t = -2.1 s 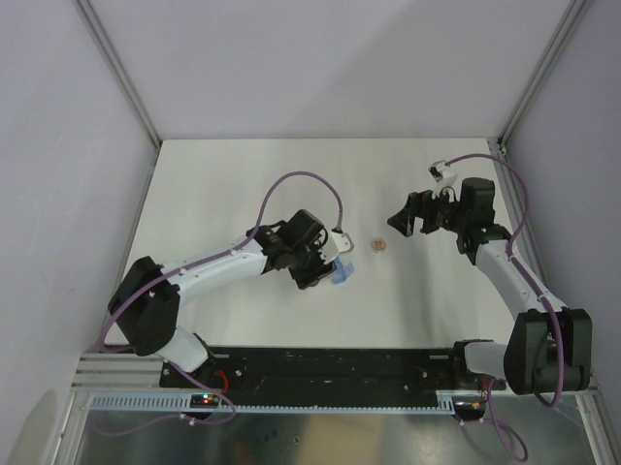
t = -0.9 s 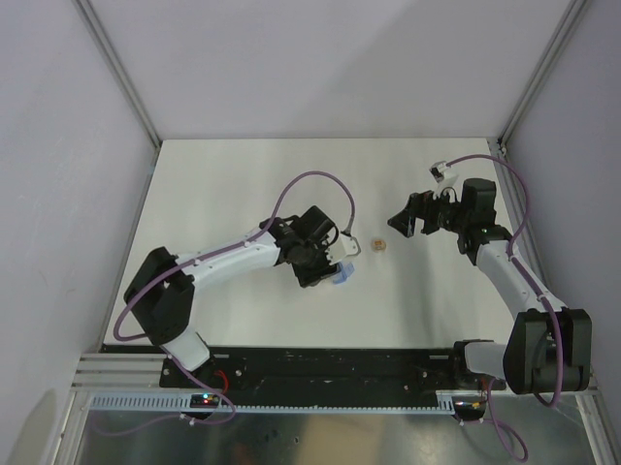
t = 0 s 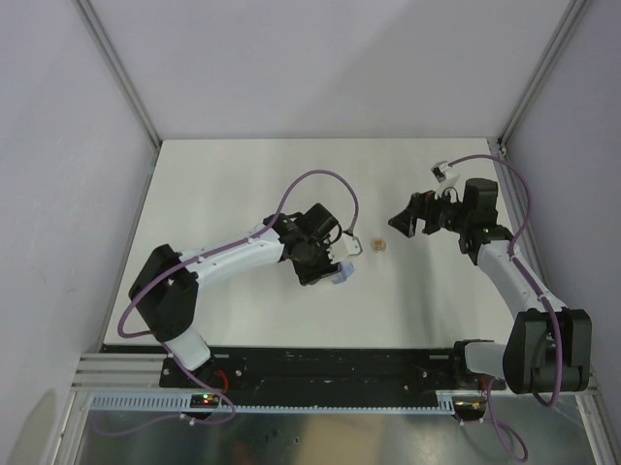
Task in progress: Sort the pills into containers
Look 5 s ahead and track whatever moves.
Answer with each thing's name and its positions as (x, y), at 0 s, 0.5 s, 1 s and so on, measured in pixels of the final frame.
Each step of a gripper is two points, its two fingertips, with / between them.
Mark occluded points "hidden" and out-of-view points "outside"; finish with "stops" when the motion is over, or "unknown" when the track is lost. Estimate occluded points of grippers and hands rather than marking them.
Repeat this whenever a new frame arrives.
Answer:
clear pill bottle: (328, 268) (328, 266) (326, 268) (323, 265) (321, 256) (326, 246) (328, 245) (331, 240) (325, 244) (325, 248) (325, 250)
robot's left gripper: (309, 266)/(314, 282) (312, 263)/(317, 280) (312, 263)/(318, 280) (308, 261)/(316, 277) (311, 249)/(320, 265) (318, 238)/(328, 255) (320, 239)/(330, 255) (319, 240)/(329, 256) (311, 244)/(320, 261) (308, 250)/(317, 267) (309, 252)/(318, 269)
robot's right gripper: (390, 220)/(412, 212) (390, 221)/(412, 213) (389, 221)/(411, 213) (373, 235)/(391, 222) (352, 245)/(361, 230) (340, 249)/(345, 238) (339, 250)/(343, 238) (344, 247)/(350, 234) (366, 232)/(389, 218) (372, 251)/(393, 237) (372, 251)/(388, 240)

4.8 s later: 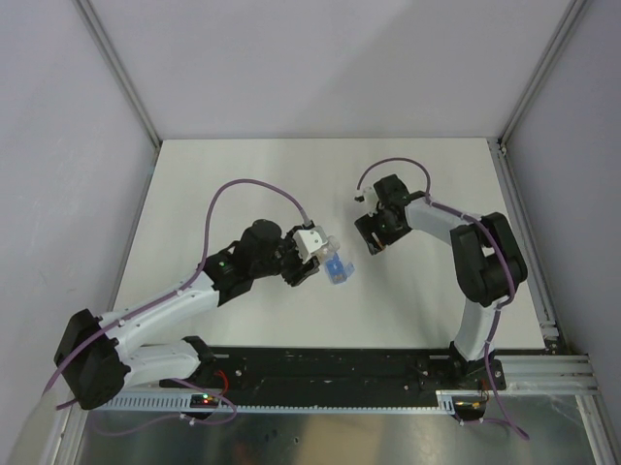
small orange bottle cap: (378, 245) (377, 245) (375, 235) (360, 214) (347, 228) (341, 234) (340, 237) (340, 235) (338, 233) hidden hidden
robot's right gripper: (372, 252)/(390, 240) (374, 249)/(384, 243) (372, 237)/(381, 231) (357, 217)/(361, 209) (343, 234)/(345, 226) (339, 241)/(341, 232) (338, 243)/(339, 235) (337, 240)/(339, 232) (336, 238)/(339, 230) (331, 241)/(334, 237) (327, 239)/(331, 237)

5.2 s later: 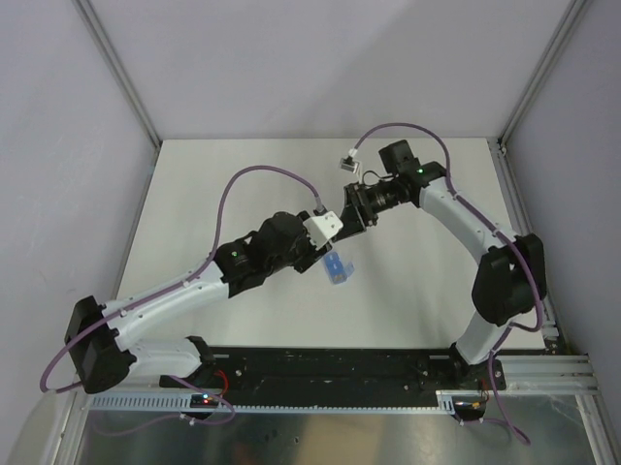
clear pill bottle: (330, 238) (331, 244) (334, 261) (336, 267) (336, 266) (334, 257) (335, 242) (340, 236) (335, 238) (334, 257) (336, 268)
small orange bottle cap: hidden (342, 235) (348, 252) (350, 257) (351, 255) (348, 246) (344, 236) hidden (342, 233) (346, 248) (351, 258)
robot's left gripper: (306, 235)/(318, 251) (315, 246)/(323, 263) (325, 266)/(327, 286) (328, 270)/(329, 289) (328, 269)/(329, 287) (323, 261)/(327, 279) (310, 241)/(320, 259) (307, 232)/(317, 249) (310, 231)/(320, 248) (323, 265)/(325, 284) (327, 272)/(327, 290)
robot's right gripper: (332, 238)/(338, 233) (356, 235)/(362, 215) (352, 260)/(352, 226) (349, 272)/(346, 240) (349, 268)/(348, 253) (344, 259)/(344, 246) (335, 238)/(337, 234) (330, 234)/(335, 233) (360, 231)/(367, 215) (354, 265)/(355, 233) (348, 276)/(346, 248)

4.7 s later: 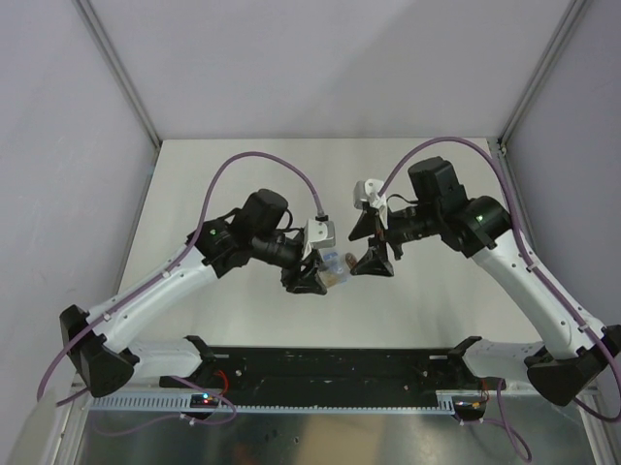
clear pill bottle: (336, 269) (336, 267) (332, 250) (338, 242) (331, 237) (331, 248) (334, 266) (333, 254) (333, 240) (334, 232) (334, 248)
small orange bottle cap: (350, 260) (351, 257) (344, 242) hidden hidden (343, 241) (348, 256) hidden hidden hidden hidden
robot's left gripper: (325, 272)/(326, 291) (327, 271)/(328, 289) (319, 256)/(324, 274) (303, 238)/(313, 255) (306, 230)/(316, 247) (316, 250)/(321, 269) (323, 269)/(324, 287) (319, 264)/(322, 282) (306, 239)/(316, 257) (303, 230)/(314, 247) (312, 241)/(319, 259)
robot's right gripper: (351, 270)/(349, 238) (347, 271)/(345, 256) (340, 255)/(341, 243) (330, 237)/(332, 237) (352, 230)/(356, 219) (355, 262)/(356, 227) (348, 270)/(346, 242) (344, 265)/(343, 250) (333, 237)/(335, 231) (333, 231)/(338, 223) (349, 247)/(353, 218)

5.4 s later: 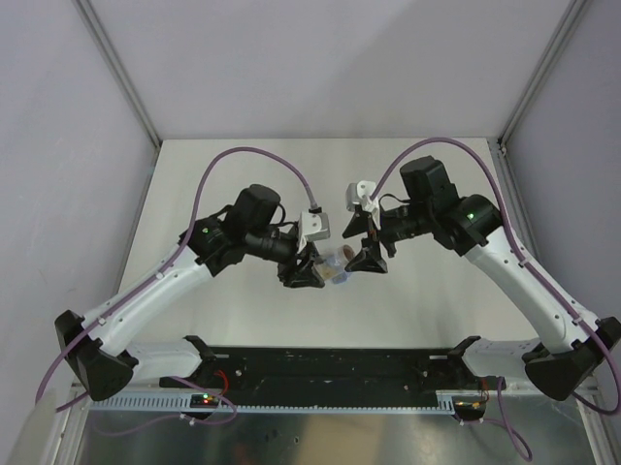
clear pill bottle: (334, 263) (332, 259) (330, 256) (330, 256) (331, 257) (332, 257) (334, 256) (335, 253) (339, 247) (366, 231) (392, 221)
small orange bottle cap: (347, 253) (346, 249) (344, 245) (344, 245) (345, 247) (347, 247) (348, 245) (349, 242) (353, 235) hidden hidden
robot's left gripper: (322, 265)/(324, 283) (322, 264)/(324, 282) (316, 257)/(320, 275) (317, 257)/(321, 275) (318, 260)/(321, 278) (321, 259)/(324, 278) (325, 261)/(328, 278) (326, 258)/(329, 276) (321, 245)/(328, 277) (299, 231)/(315, 262) (283, 234)/(302, 265)
robot's right gripper: (345, 267)/(343, 236) (344, 265)/(343, 249) (340, 257)/(339, 242) (340, 258)/(339, 243) (340, 262)/(340, 245) (338, 271)/(337, 239) (336, 269)/(335, 240) (335, 265)/(335, 247) (343, 255)/(344, 238) (367, 233)/(376, 220) (389, 228)/(402, 219)

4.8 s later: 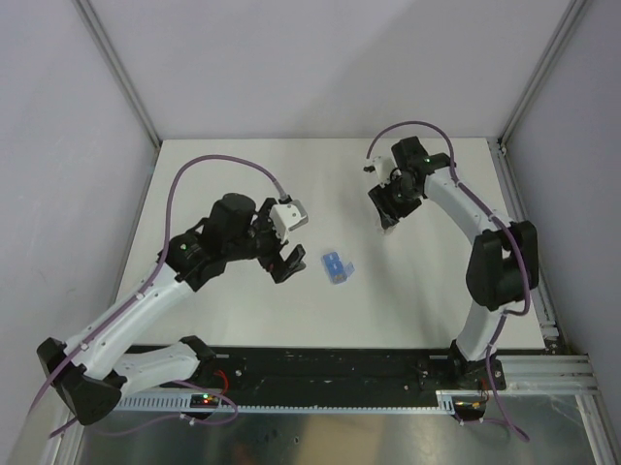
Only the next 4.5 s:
robot's left gripper: (286, 233)/(304, 264) (282, 235)/(300, 266) (281, 235)/(300, 267) (272, 231)/(293, 262) (261, 224)/(284, 253) (274, 227)/(293, 253) (266, 228)/(287, 256) (262, 227)/(283, 255) (260, 230)/(281, 259) (264, 245)/(280, 275)
robot's right gripper: (385, 226)/(398, 216) (392, 227)/(405, 219) (388, 228)/(411, 215) (384, 208)/(411, 191) (369, 213)/(396, 190) (352, 241)/(374, 219) (333, 260)/(351, 243) (319, 276)/(336, 260) (311, 288)/(326, 270) (327, 250)/(345, 231)

